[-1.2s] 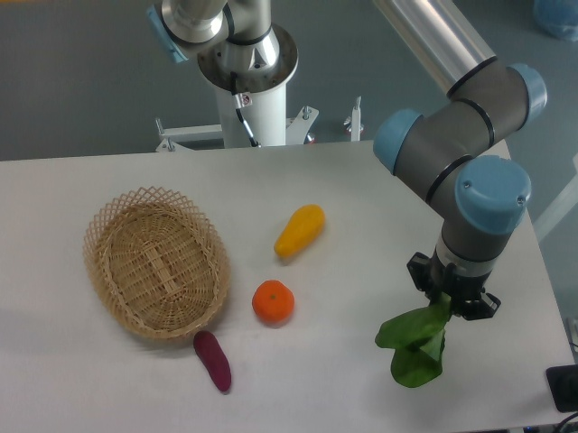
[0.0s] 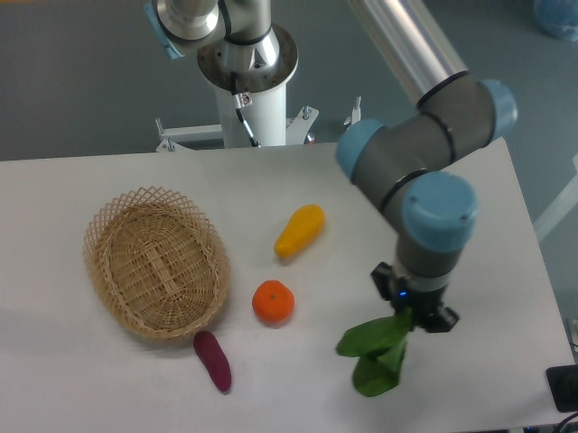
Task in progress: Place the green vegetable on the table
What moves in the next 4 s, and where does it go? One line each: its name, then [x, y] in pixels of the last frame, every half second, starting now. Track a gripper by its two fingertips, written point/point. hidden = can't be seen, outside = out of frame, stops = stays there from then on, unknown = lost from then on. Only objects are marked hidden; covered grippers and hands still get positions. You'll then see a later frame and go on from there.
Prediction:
green bok choy: [379, 351] [321, 349] [287, 352] [284, 359] stops
gripper: [413, 323]/[408, 319] [343, 331]/[339, 326] [322, 336]/[301, 312] [329, 348]/[296, 310] [372, 354]/[332, 317] [444, 337]/[395, 304] [484, 329]/[434, 296] [501, 317]/[451, 283] [500, 316]/[451, 282]

